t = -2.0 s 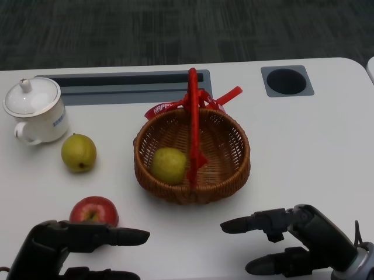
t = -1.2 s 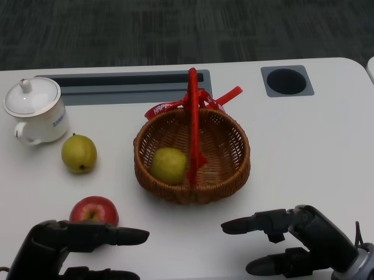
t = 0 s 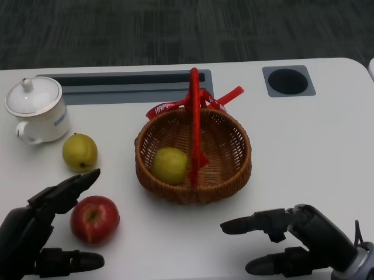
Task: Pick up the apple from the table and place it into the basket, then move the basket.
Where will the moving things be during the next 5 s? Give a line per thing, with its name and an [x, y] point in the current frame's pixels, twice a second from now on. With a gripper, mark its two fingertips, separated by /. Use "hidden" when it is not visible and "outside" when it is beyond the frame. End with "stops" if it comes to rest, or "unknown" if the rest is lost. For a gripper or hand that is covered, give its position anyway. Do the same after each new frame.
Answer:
red apple: [94, 220] [94, 220] [96, 209] [118, 207] [109, 184] [103, 151] [146, 133] [158, 133] [216, 169] [213, 149] [214, 149]
left gripper: [103, 261]/[99, 171] [110, 251]/[102, 174] [113, 239]/[98, 167] [136, 236]/[120, 167] [131, 214]/[109, 143] [131, 184]/[102, 107] [167, 168]/[149, 89] [175, 165]/[164, 92] [172, 166]/[162, 79] [167, 183]/[162, 72] [144, 210]/[147, 117]
right gripper: [247, 268]/[221, 226] [247, 268]/[222, 227] [248, 269]/[224, 229] [248, 267]/[224, 228] [248, 267]/[223, 230] [247, 266]/[223, 230] [247, 266]/[223, 230] [248, 268]/[224, 233] [248, 263]/[225, 228] [258, 218]/[237, 184] [254, 206]/[229, 167]

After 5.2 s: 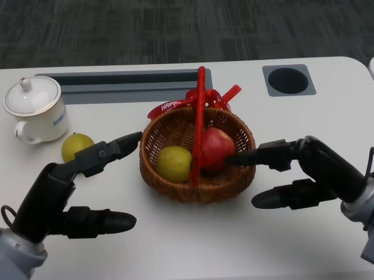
red apple: [214, 149] [214, 149] [214, 149] [218, 150] [215, 148] [217, 144] [218, 133] [252, 120] [298, 113] [327, 105] [325, 101]
wicker basket with red handle: [198, 149] [198, 149] [198, 148] [200, 145] [197, 144] [200, 140] [204, 130] [238, 112] [283, 99] [315, 95] [315, 93]
green pear: [174, 164] [174, 164] [175, 163] [176, 155] [174, 154] [180, 149] [184, 143] [216, 123] [261, 107] [292, 102] [290, 101]
left gripper: [135, 221]/[141, 135] [133, 226]/[141, 151] [137, 226]/[146, 153] [139, 225]/[146, 155] [142, 224]/[147, 154] [145, 219]/[148, 151] [144, 218]/[144, 150] [142, 244]/[140, 173] [138, 276]/[136, 202] outside outside
right gripper: [252, 202]/[226, 160] [238, 191]/[205, 145] [238, 203]/[211, 159] [236, 208]/[207, 172] [231, 204]/[208, 173] [227, 204]/[212, 169] [228, 186]/[208, 152] [254, 167]/[239, 136] [285, 153]/[279, 123] [301, 144]/[302, 110] [294, 140]/[293, 98]

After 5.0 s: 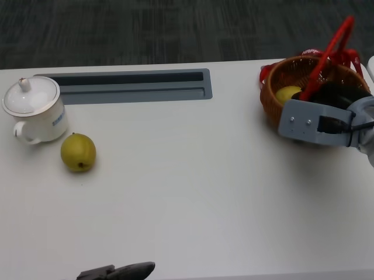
left gripper: outside outside outside outside [164, 279]/[171, 262] [164, 279]/[171, 246] [163, 279]/[171, 223] [150, 255]/[156, 196] [139, 239]/[144, 179] [134, 240]/[138, 179] [133, 243]/[137, 183]
right gripper: [294, 140]/[293, 98] [298, 133]/[306, 86] [313, 132]/[325, 86] outside outside outside outside outside [272, 218]/[255, 157] [237, 237]/[213, 176] [228, 241]/[204, 179]

